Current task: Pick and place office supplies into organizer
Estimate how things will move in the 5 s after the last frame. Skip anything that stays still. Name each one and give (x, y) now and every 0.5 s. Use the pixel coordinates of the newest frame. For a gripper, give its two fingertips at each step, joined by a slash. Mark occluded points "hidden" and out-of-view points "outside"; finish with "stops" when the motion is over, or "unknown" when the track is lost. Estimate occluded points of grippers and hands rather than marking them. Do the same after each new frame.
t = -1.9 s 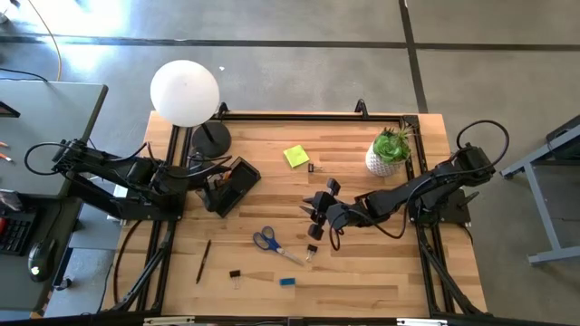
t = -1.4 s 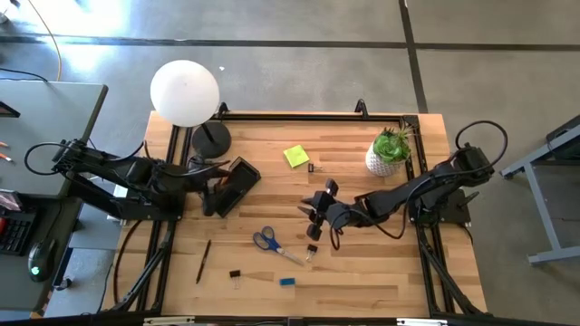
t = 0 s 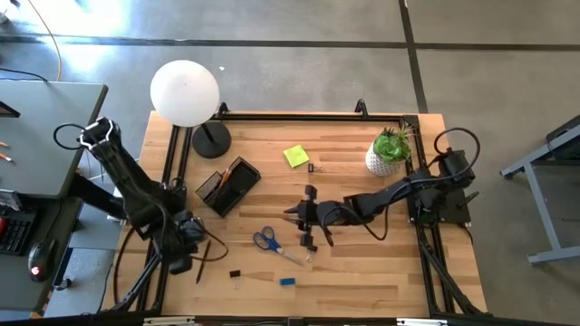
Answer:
black pen: (204, 262) hidden hidden hidden hidden hidden hidden hidden (226, 238) (243, 227) (246, 226)
robot's left gripper: (197, 249)/(197, 251) (195, 250)/(198, 260) (200, 256)/(207, 266) (200, 258)/(209, 267) (200, 259)/(207, 268) (201, 262)/(202, 263) (200, 262)/(200, 263) (210, 244)/(210, 245) (223, 234)/(223, 235) (240, 223)/(240, 223) (243, 222)/(243, 222)
robot's right gripper: (283, 218)/(283, 212) (280, 216)/(281, 210) (280, 208)/(280, 202) (280, 206)/(280, 201) (281, 207)/(281, 202) (281, 208)/(281, 202) (281, 208)/(281, 202) (277, 213)/(277, 207) (271, 213)/(271, 208) (264, 221)/(263, 217) (251, 235)/(249, 228)

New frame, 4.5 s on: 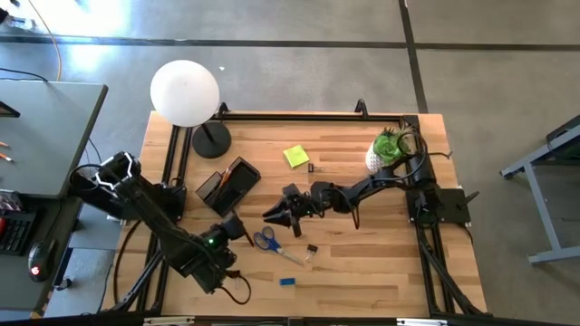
black pen: (243, 227) (246, 226) (245, 226) (245, 226) (246, 224) (250, 218) (243, 201) (233, 191) (224, 189) stops
robot's left gripper: (240, 223)/(240, 223) (243, 222)/(243, 222) (244, 223)/(244, 223) (245, 225)/(244, 225) (244, 231)/(242, 233) (239, 225)/(238, 237) (219, 230)/(220, 234) (208, 206)/(209, 209) (203, 185)/(206, 196) (210, 178)/(217, 190) (217, 190)/(218, 192)
robot's right gripper: (264, 221)/(263, 217) (251, 235)/(249, 228) (246, 234)/(244, 229) (246, 230)/(246, 230) (246, 226)/(246, 226) (246, 216)/(246, 215) (238, 199)/(238, 199) (237, 195)/(237, 194) (219, 198)/(219, 197) stops

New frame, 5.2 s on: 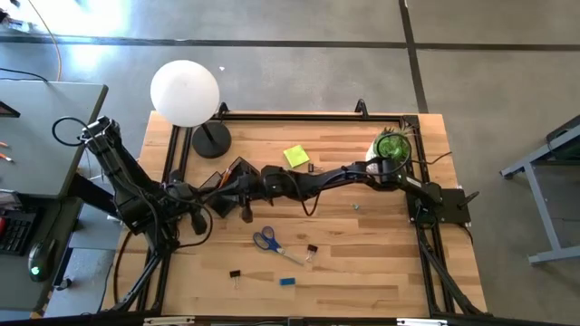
robot's left gripper: (216, 190)/(217, 191) (207, 182)/(207, 183) (207, 179)/(209, 181) (211, 186)/(213, 188) (221, 188)/(223, 191) (241, 215)/(241, 219) (253, 228)/(252, 233) (245, 245)/(243, 250) stops
robot's right gripper: (220, 196)/(220, 190) (232, 206)/(232, 199) (237, 225)/(237, 219) (242, 227)/(241, 220) (244, 226)/(244, 219) (268, 224)/(270, 218) (272, 243)/(273, 236) (274, 249)/(276, 239) (279, 250)/(281, 240) (275, 253)/(277, 243) (276, 247)/(278, 240)

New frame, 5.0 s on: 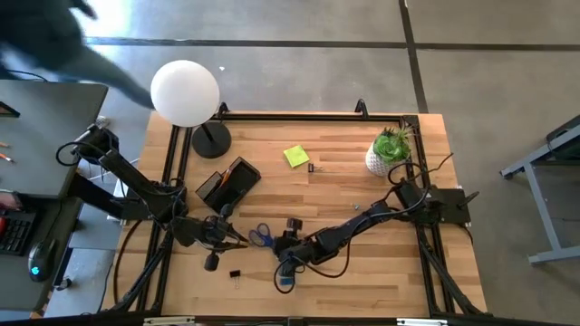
blue-handled scissors: (270, 242) (281, 224) (281, 224) (276, 225) (272, 227) (271, 214) (278, 179) stops
robot's left gripper: (248, 243)/(247, 247) (248, 243)/(247, 247) (248, 244)/(247, 248) (248, 244)/(247, 248) (248, 244)/(247, 248) (242, 238)/(241, 242) (229, 197)/(229, 201) (225, 189)/(224, 194) (250, 218)/(247, 223) (252, 215)/(251, 219) (237, 206)/(235, 210)
robot's right gripper: (276, 247)/(278, 240) (285, 229)/(287, 224) (282, 234)/(286, 222) (281, 231)/(285, 221) (276, 230)/(277, 225) (275, 217)/(277, 211) (285, 194)/(286, 191) (273, 183)/(275, 177) (272, 187)/(274, 178) (272, 190)/(273, 182) (275, 185)/(276, 178)

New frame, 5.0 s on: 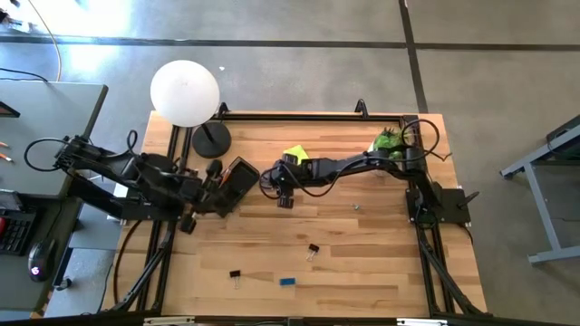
blue-handled scissors: (278, 179) (278, 179) (278, 179) (278, 179) (279, 180) (281, 181) (284, 182) (271, 186) (245, 188) (232, 179) (226, 177)
robot's left gripper: (237, 206)/(235, 210) (244, 203)/(242, 207) (244, 202)/(243, 206) (244, 201)/(243, 206) (244, 201)/(243, 206) (244, 201)/(243, 206) (244, 201)/(243, 206) (240, 202)/(239, 207) (217, 196)/(215, 200) stops
robot's right gripper: (275, 185)/(276, 178) (269, 183)/(269, 176) (270, 183)/(270, 176) (272, 184)/(273, 177) (276, 190)/(277, 183) (280, 192)/(280, 187) (283, 186)/(283, 184) (274, 181)/(274, 180) (237, 189)/(237, 187) (236, 176)/(237, 174) (219, 173)/(219, 171)

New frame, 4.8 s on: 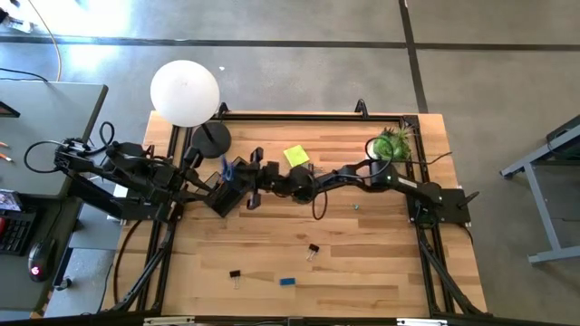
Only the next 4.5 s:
blue-handled scissors: (230, 176) (219, 178) (216, 178) (215, 180) (216, 181) (217, 183) (218, 184) (222, 180) (221, 182) (221, 189)
robot's right gripper: (228, 171)/(229, 170) (215, 174)/(215, 172) (215, 172)/(215, 169) (213, 177)/(215, 170) (211, 180)/(215, 168) (212, 186)/(217, 169) (217, 178)/(224, 160) (223, 177)/(230, 161) (219, 179)/(226, 163) (224, 192)/(228, 175)

